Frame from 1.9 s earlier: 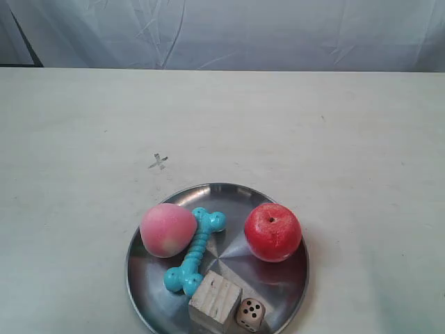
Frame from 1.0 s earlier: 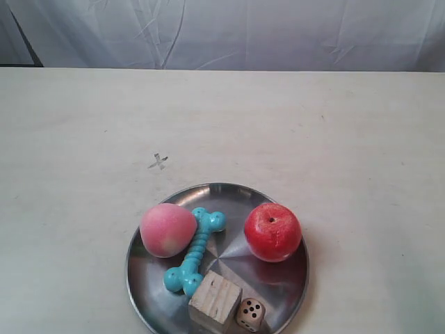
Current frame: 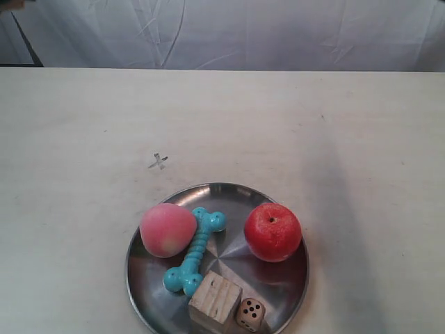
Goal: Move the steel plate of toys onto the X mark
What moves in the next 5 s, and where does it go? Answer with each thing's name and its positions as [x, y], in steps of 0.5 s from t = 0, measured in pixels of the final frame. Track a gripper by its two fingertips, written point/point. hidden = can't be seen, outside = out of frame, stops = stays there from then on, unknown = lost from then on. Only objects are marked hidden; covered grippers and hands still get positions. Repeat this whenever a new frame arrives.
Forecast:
pink toy peach: [168, 230] [168, 230] [168, 230] [168, 230] [168, 230] [174, 226] [180, 221] [183, 218] [180, 216] stops
turquoise toy bone: [195, 251] [195, 251] [195, 251] [195, 251] [195, 251] [200, 249] [202, 248] [202, 247] [200, 245] stops
wooden cube: [215, 302] [215, 302] [215, 302] [215, 302] [215, 302] [214, 302] [213, 301] [212, 301] [209, 298] stops
small wooden die: [250, 315] [250, 315] [250, 315] [250, 315] [250, 315] [248, 316] [246, 317] [246, 316] [242, 312] stops
robot's left gripper: outside [68, 110]/[68, 110] [77, 164]/[77, 164] [76, 209]/[100, 205] [111, 225]/[135, 226] [121, 249]/[146, 252] [131, 255]/[157, 257] [133, 254]/[159, 256] [134, 253]/[160, 254] [141, 248]/[147, 248] [142, 247]/[148, 248]
robot's right gripper: outside [267, 113]/[267, 113] [341, 230]/[341, 230] [322, 264]/[344, 269] [310, 257]/[335, 264] [309, 259]/[334, 265] [303, 274]/[329, 282] [290, 286]/[317, 296] [273, 282]/[298, 294] [282, 286]/[289, 290] [279, 286]/[287, 291]

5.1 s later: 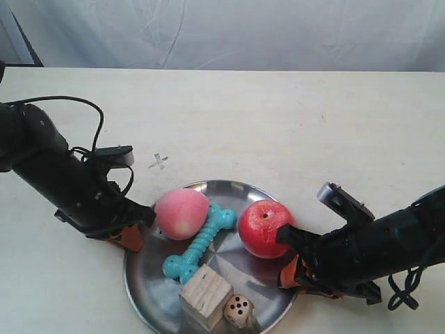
round steel plate: [213, 262] [206, 266] [197, 270] [184, 267] [170, 245] [160, 213] [150, 182] [148, 169] [150, 170] [153, 171] [154, 171]
pink toy peach: [181, 214] [174, 218] [159, 230] [138, 233] [126, 208] [121, 182] [115, 155] [117, 140] [125, 134] [133, 127] [132, 132]
red toy apple: [266, 229] [262, 243] [248, 272] [219, 298] [198, 273] [186, 232] [174, 192] [173, 173] [178, 169] [184, 165] [190, 165]
turquoise toy bone: [200, 242] [193, 250] [185, 258] [171, 253] [158, 227] [151, 198] [143, 169] [144, 160] [150, 164] [156, 168] [159, 169]
wooden cube: [206, 297] [195, 312] [182, 324] [160, 318] [141, 286] [137, 249] [133, 213] [135, 198] [141, 199] [147, 199] [149, 199]
small wooden die: [238, 311] [228, 325] [222, 333] hidden [169, 309] [164, 268] [159, 227] [161, 208] [169, 205] [176, 201] [179, 199]
robot's left gripper: [141, 249]/[147, 250] [137, 249]/[141, 250] [114, 261]/[117, 262] [110, 245]/[114, 247] [91, 213]/[95, 216] [80, 157]/[86, 159] [85, 156]/[90, 159] [89, 159]/[96, 161] [95, 155]/[115, 157] [95, 155]/[114, 157] [92, 152]/[112, 154]
robot's right gripper: [278, 289]/[285, 293] [274, 310]/[280, 314] [268, 312]/[273, 315] [251, 330]/[255, 333] [219, 286]/[221, 289] [189, 210]/[191, 212] [194, 195]/[195, 196] [187, 171]/[202, 188] [187, 171]/[202, 189] [198, 183]/[216, 198] [211, 190]/[231, 202]

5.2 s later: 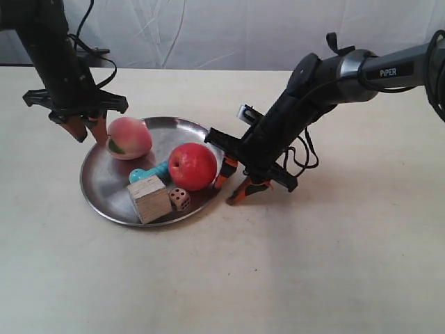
robot's left gripper: [86, 140]/[106, 142] [74, 118]/[94, 120] [63, 57]/[64, 57] outside outside outside outside outside outside outside outside
robot's right gripper: [216, 192]/[237, 203] [253, 181]/[277, 185] [306, 72]/[306, 72] [389, 120]/[389, 120] [413, 179]/[413, 179] outside outside stops

